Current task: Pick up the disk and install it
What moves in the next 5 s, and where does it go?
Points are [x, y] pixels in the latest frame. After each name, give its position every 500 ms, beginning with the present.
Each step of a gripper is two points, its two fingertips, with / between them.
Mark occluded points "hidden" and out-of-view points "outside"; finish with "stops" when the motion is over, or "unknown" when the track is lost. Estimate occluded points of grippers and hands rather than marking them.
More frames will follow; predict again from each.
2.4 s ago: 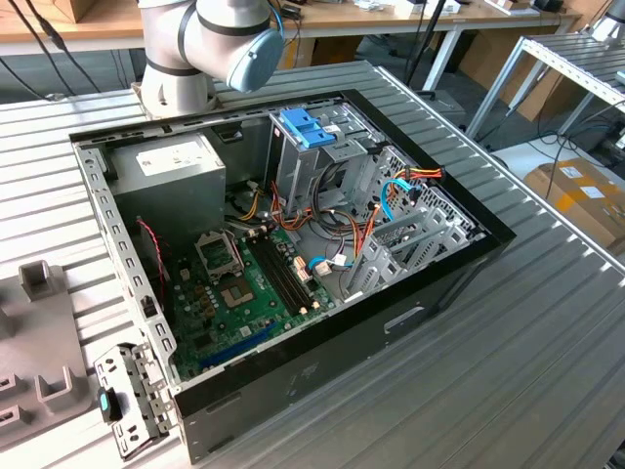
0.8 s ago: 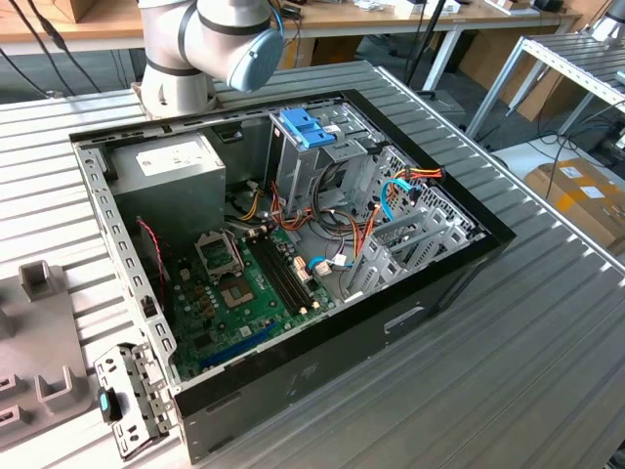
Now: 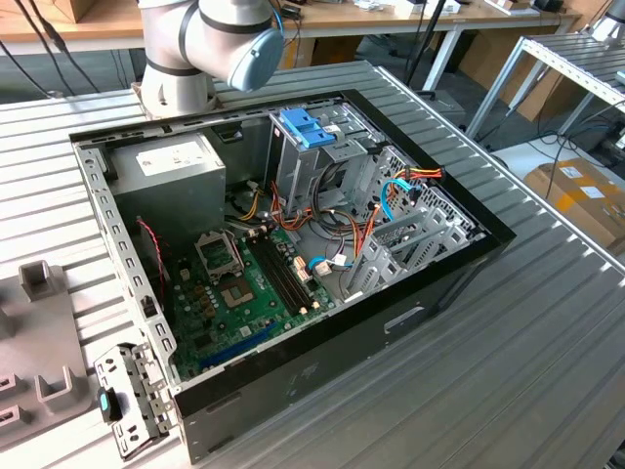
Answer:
hard disk in blue caddy: hidden hidden hidden hidden hidden [4, 153] [5, 150] [6, 140] [7, 108] [22, 93] [46, 90]
gripper: outside outside outside outside outside outside outside outside outside outside [11, 45]/[15, 62]

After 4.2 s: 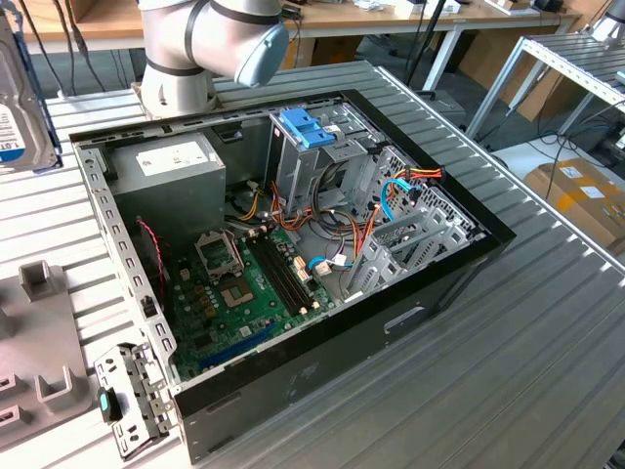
hard disk in blue caddy: [8, 96] [32, 92] [56, 88] [79, 84] [107, 80] [142, 76] [175, 73] [204, 69] [228, 68] [252, 66] [275, 64]
gripper: outside outside [30, 44]/[35, 60] [68, 41]/[73, 56] [103, 38]/[110, 52] [135, 35]/[142, 49] [172, 32]/[181, 45] [203, 29]/[212, 42] [226, 27]/[235, 40] [248, 26]/[258, 38] [273, 24]/[283, 35]

